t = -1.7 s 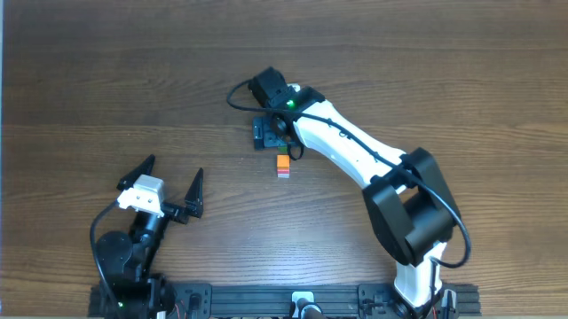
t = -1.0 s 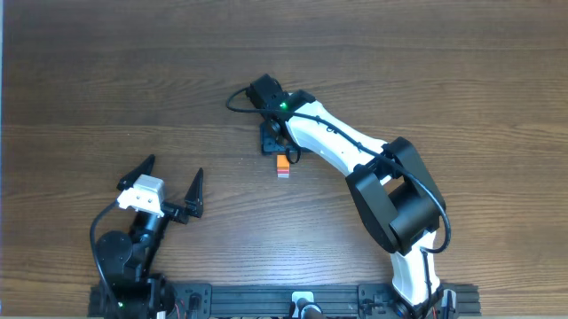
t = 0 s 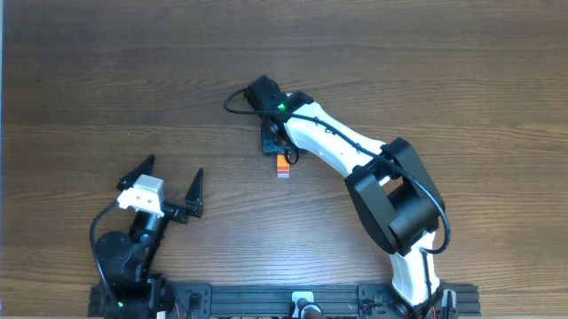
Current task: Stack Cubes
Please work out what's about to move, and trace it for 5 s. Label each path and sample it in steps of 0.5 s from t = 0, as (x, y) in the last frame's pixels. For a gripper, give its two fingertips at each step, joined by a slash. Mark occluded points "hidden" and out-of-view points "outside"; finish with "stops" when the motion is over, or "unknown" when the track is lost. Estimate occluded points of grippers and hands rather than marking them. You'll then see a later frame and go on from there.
robot's right gripper: (276, 145)/(294, 144) (278, 146)/(290, 145) (279, 146)/(289, 145) (280, 145)/(287, 145) (281, 144)/(287, 144) (280, 134)/(287, 133) (284, 133)/(291, 132) (282, 157)/(289, 156) stops

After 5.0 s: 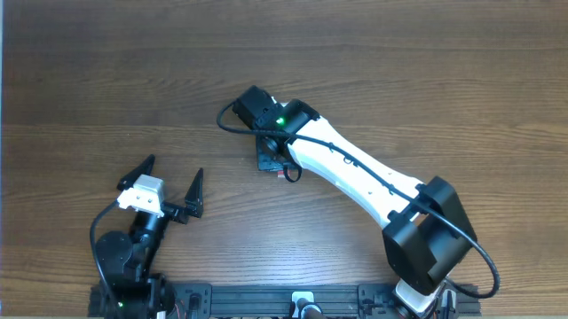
robot's right gripper: (280, 159)/(287, 158) (278, 159)/(289, 158) (269, 159)/(297, 157) (258, 140)/(302, 135) (269, 120)/(309, 115) (269, 127)/(303, 123) (278, 125)/(293, 123) (285, 124)/(286, 124) (286, 112)/(289, 112) (279, 126)/(283, 125) (283, 151)/(288, 150)

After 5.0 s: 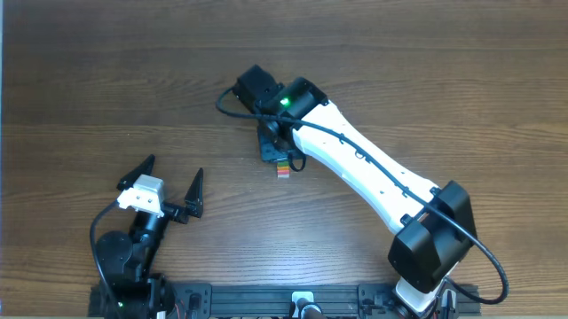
robot's right gripper: (283, 151)/(288, 150) (280, 161)/(284, 160) (279, 161)/(284, 160) (281, 159)/(286, 159) (280, 158)/(286, 157) (279, 159)/(287, 158) (260, 159)/(304, 154) (322, 60)/(367, 62) (411, 49)/(459, 56) (405, 105)/(458, 104) (403, 148)/(456, 147)

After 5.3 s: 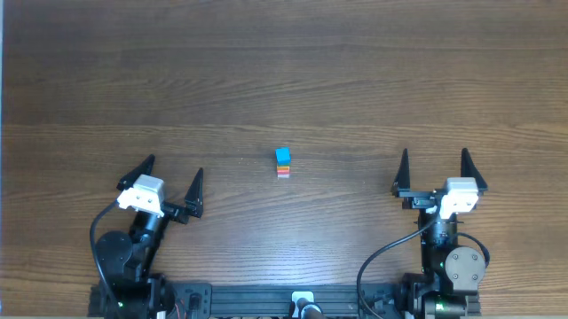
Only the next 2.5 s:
robot's right gripper: (407, 150)/(462, 149) (402, 153)/(454, 152) (396, 161)/(445, 160) stops

